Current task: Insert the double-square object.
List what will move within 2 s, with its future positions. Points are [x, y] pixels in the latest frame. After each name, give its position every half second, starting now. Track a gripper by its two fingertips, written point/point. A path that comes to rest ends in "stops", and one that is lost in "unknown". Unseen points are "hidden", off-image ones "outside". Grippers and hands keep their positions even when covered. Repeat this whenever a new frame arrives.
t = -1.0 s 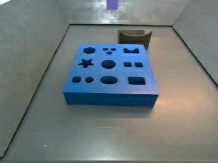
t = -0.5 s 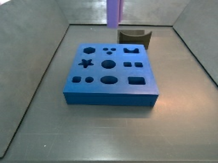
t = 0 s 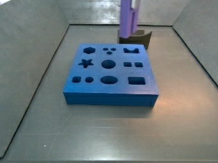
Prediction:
purple double-square peg: [129, 15] [131, 26] [129, 43] [135, 46] [135, 52]
robot gripper: [135, 8]/[127, 5] [133, 27]/[129, 22] [128, 44]/[130, 38] [132, 47]/[135, 41] [132, 53]/[135, 47]

